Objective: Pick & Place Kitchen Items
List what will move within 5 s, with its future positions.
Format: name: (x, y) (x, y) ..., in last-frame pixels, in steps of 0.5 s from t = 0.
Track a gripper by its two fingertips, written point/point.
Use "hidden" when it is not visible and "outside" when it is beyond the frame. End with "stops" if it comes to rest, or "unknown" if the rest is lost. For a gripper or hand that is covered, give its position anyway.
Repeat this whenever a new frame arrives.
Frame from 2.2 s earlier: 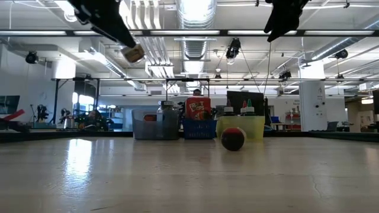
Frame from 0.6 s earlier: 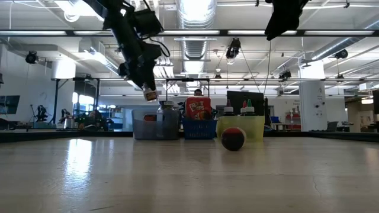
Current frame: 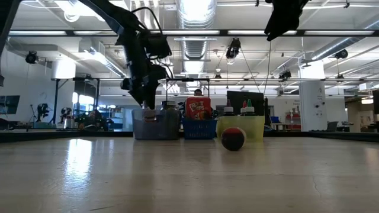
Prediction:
small spice jar: (150, 113) (149, 122) (149, 127) stops
robot's left gripper: (146, 107)/(151, 106) (146, 117)/(152, 117) (146, 124)/(152, 124) (145, 124)/(152, 124) (141, 116)/(149, 116) (133, 91)/(142, 89) (139, 61)/(149, 55) (180, 17)/(193, 4) (215, 42)/(234, 29) (223, 83)/(247, 74) (221, 115)/(247, 111)

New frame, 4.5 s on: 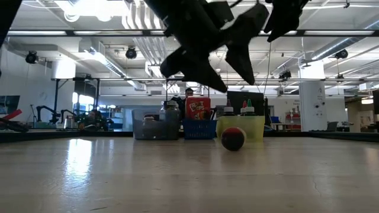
red sauce squeeze bottle: (234, 138) (233, 138) (233, 138) (232, 138) (226, 137) (212, 135) (197, 124) (203, 88) (214, 58) (220, 46) (223, 38)
robot's left gripper: (223, 83)/(247, 74) (221, 115)/(247, 111) (217, 133)/(243, 131) (218, 138)/(240, 138) (216, 139)/(228, 142) (199, 136)/(206, 141) (187, 124)/(189, 123) (196, 94)/(198, 89) (205, 66)/(206, 60) (215, 54)/(215, 47) (216, 48)/(216, 41)
robot's right gripper: (265, 34)/(268, 42) (265, 35)/(267, 42) (265, 35)/(267, 42) (265, 36)/(267, 41) (265, 35)/(267, 42) (265, 35)/(268, 42) (265, 34)/(268, 43) (256, 31)/(260, 39) (241, 17)/(245, 25) (239, 13)/(236, 27) (238, 12)/(233, 26)

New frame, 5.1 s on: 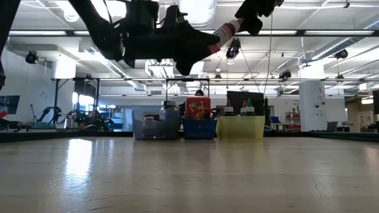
red sauce squeeze bottle: (223, 36) (224, 34) (225, 33) (225, 33) (226, 34) (227, 37) (228, 46) (230, 57) (235, 77) (238, 92) (239, 99)
robot's left gripper: (217, 45)/(217, 38) (219, 42)/(218, 35) (219, 41)/(219, 33) (220, 40)/(220, 33) (220, 43)/(220, 35) (220, 47)/(220, 34) (212, 53)/(213, 40) (207, 63)/(209, 51) (190, 68)/(198, 61) (188, 71)/(196, 65) (188, 72)/(196, 66)
robot's right gripper: (236, 16)/(232, 31) (233, 22)/(229, 36) (233, 23)/(230, 34) (233, 25)/(231, 32) (233, 26)/(231, 32) (233, 26)/(231, 32) (240, 41)/(239, 45) (241, 47)/(240, 50) (247, 68)/(248, 70) (243, 80)/(244, 82) (246, 87)/(247, 88)

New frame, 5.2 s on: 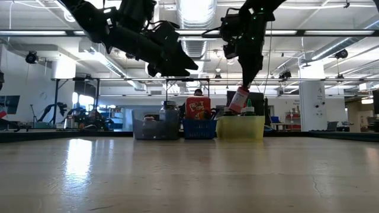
red sauce squeeze bottle: (239, 99) (238, 111) (237, 123) (235, 122) (233, 121) stops
robot's left gripper: (188, 72)/(196, 66) (188, 72)/(196, 66) (188, 72)/(196, 66) (187, 73)/(195, 67) (186, 70)/(193, 64) (161, 43)/(161, 31) (125, 29)/(115, 14) (113, 40)/(102, 26) (105, 54)/(97, 40) (100, 60)/(92, 50) (96, 77)/(87, 68)
robot's right gripper: (245, 87)/(246, 88) (245, 99)/(246, 99) (241, 110)/(242, 110) (239, 109)/(240, 110) (236, 79)/(237, 80) (241, 25)/(241, 27) (276, 15)/(276, 15) (302, 29)/(302, 29) (291, 47)/(291, 47) (290, 64)/(290, 64) (289, 69)/(289, 69)

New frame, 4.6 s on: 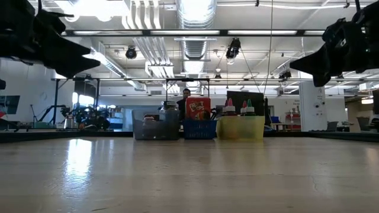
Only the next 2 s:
robot's left gripper: (100, 65)/(91, 54) (96, 77)/(87, 68) stops

